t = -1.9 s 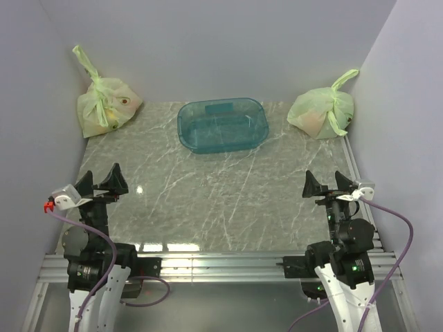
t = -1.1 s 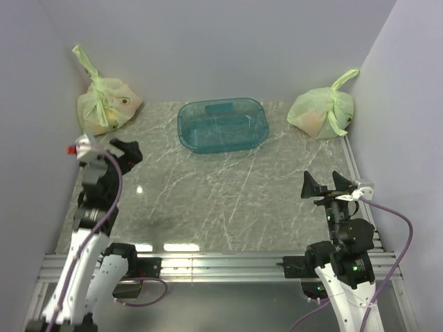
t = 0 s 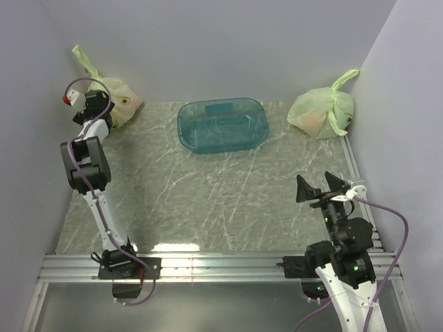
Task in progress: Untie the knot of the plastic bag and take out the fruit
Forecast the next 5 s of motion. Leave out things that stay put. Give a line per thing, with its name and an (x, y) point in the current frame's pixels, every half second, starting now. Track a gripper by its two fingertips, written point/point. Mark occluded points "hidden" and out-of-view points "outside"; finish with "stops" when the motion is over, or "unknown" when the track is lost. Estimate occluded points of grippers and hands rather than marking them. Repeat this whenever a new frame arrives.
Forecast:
light green plastic bag: (107, 104) (110, 104) (121, 132) (161, 164) (203, 178) (220, 187) stops
robot's left gripper: (94, 123)/(104, 106) (100, 118)/(100, 118) (114, 139)/(114, 139) (154, 177)/(154, 177) (202, 199)/(202, 199) (202, 199)/(211, 199) (201, 181)/(215, 181) (197, 183)/(211, 183) (198, 188)/(210, 187) (207, 185)/(207, 185) (173, 174)/(173, 174)
robot's right gripper: (298, 174)/(324, 171) (298, 175)/(323, 171) (302, 173)/(329, 169) (293, 172)/(317, 166) (275, 167)/(296, 163) (240, 176)/(259, 171) (222, 177)/(235, 170) (219, 185)/(231, 178) (224, 186)/(224, 186) (230, 184)/(230, 184) (264, 178)/(264, 178)

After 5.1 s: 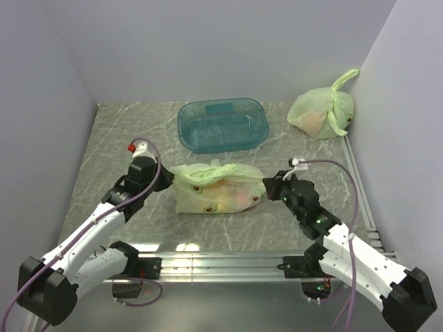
light green plastic bag: (217, 188) (216, 189) (215, 190) (223, 187) (221, 189) (222, 189) (223, 191) (224, 194) (224, 200) stops
orange tangerine: hidden hidden hidden hidden (218, 177) (219, 178) hidden (229, 183) (222, 181) stops
robot's left gripper: (173, 175)/(173, 175) (177, 179)/(177, 179) (174, 181)/(174, 181) (171, 181)/(171, 181) (167, 165)/(184, 164) (212, 169)/(222, 173) (222, 171)/(231, 174) (222, 191)/(232, 195) (212, 214)/(215, 216) (212, 215)/(216, 217) (212, 211)/(215, 213)
robot's right gripper: (264, 179)/(264, 179) (229, 178)/(246, 166) (235, 174)/(238, 172) (269, 167)/(269, 167) (258, 176)/(258, 176) (258, 176)/(258, 176) (257, 176)/(257, 176) (260, 170)/(260, 170) (261, 172)/(274, 172) (234, 154)/(250, 139) (220, 188)/(230, 173)

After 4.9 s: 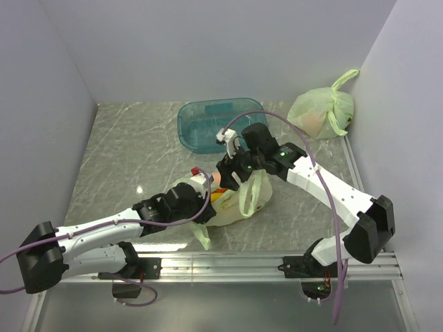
light green plastic bag: (224, 202) (225, 202) (225, 199) (224, 198) (226, 194) (226, 194) (226, 193) (225, 192) (225, 192) (227, 197) (227, 197)
robot's left gripper: (212, 211)/(215, 213) (212, 211)/(215, 213) (216, 222)/(217, 222) (208, 239)/(217, 246) (207, 217)/(223, 225) (202, 207)/(217, 209) (202, 197)/(203, 197) (189, 189)/(189, 189) (193, 186)/(193, 186) (187, 195)/(187, 195) (189, 204)/(189, 204)
robot's right gripper: (220, 186)/(230, 170) (218, 191)/(224, 179) (223, 166)/(223, 166) (219, 155)/(233, 150) (220, 154)/(237, 145) (241, 180)/(241, 180) (254, 183)/(254, 183) (268, 193)/(279, 193) (226, 170)/(235, 164) (245, 192)/(257, 189) (244, 198)/(257, 193)

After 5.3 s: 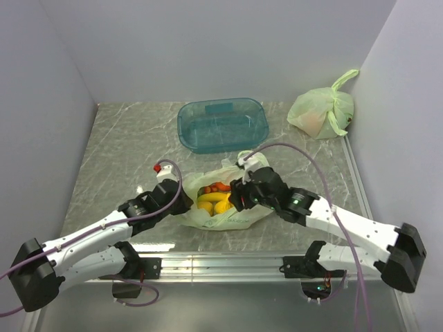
yellow pear: (224, 206) (223, 207) (224, 207) (225, 204) (231, 175) (242, 131) (240, 129) (239, 126) stops
robot's right gripper: (229, 199)/(240, 192) (229, 236)/(238, 226) (221, 196)/(234, 193) (223, 201)/(229, 201) (225, 176)/(225, 176) (249, 114)/(250, 114) (231, 111)/(249, 114) (205, 153)/(220, 143) (222, 201)/(233, 189) (222, 202)/(229, 193) (224, 200)/(230, 194)

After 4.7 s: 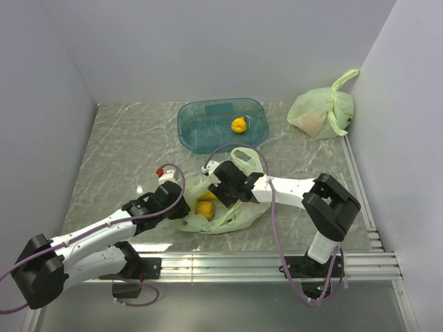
yellow banana: (217, 198) (220, 193) (223, 164) (223, 105) (220, 113) (210, 116) (206, 121) (207, 125) stops
yellow-orange round fruit: (205, 210) (205, 206) (205, 206) (206, 208) (206, 209) (206, 209) (205, 209) (204, 210) (205, 204) (219, 136) (221, 136)
small red fruit cluster with green leaves: hidden (204, 185) (206, 188) (207, 190) (206, 190) (205, 192) hidden hidden hidden (205, 194) (205, 194)
robot's left gripper: (188, 208)/(189, 208) (186, 199)/(186, 199) (191, 199)/(191, 199) (192, 204)/(193, 204) (190, 202)/(191, 202) (188, 201)/(189, 201) (185, 209)/(187, 208) stops
robot's right gripper: (222, 200)/(228, 193) (229, 200)/(235, 193) (229, 174)/(236, 169) (225, 109)/(233, 110) (218, 119)/(234, 121) (206, 138)/(224, 132) (210, 204)/(224, 195) (198, 216)/(211, 206) (199, 208)/(211, 197) (216, 127)/(232, 124) (214, 120)/(232, 119)

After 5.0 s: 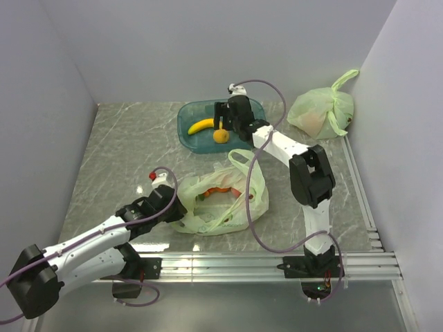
pink peach: (237, 192) (237, 192) (237, 192) hidden hidden hidden (230, 183) (224, 169) (221, 131) (212, 121) (200, 134)
robot's left gripper: (184, 210)/(186, 210) (184, 209)/(187, 208) (188, 209)/(190, 208) (190, 207)/(192, 207) (192, 208)/(194, 207) (193, 209)/(196, 208) (191, 206)/(193, 205) (190, 197)/(193, 197) (189, 206)/(192, 205) stops
robot's right gripper: (214, 121)/(232, 120) (203, 149)/(219, 141) (215, 195)/(226, 188) (229, 180)/(246, 176) (244, 187)/(262, 184) (235, 192)/(252, 189) (230, 191)/(246, 188) (217, 197)/(228, 185) (212, 118)/(228, 115) (215, 123)/(235, 120) (214, 188)/(231, 178)

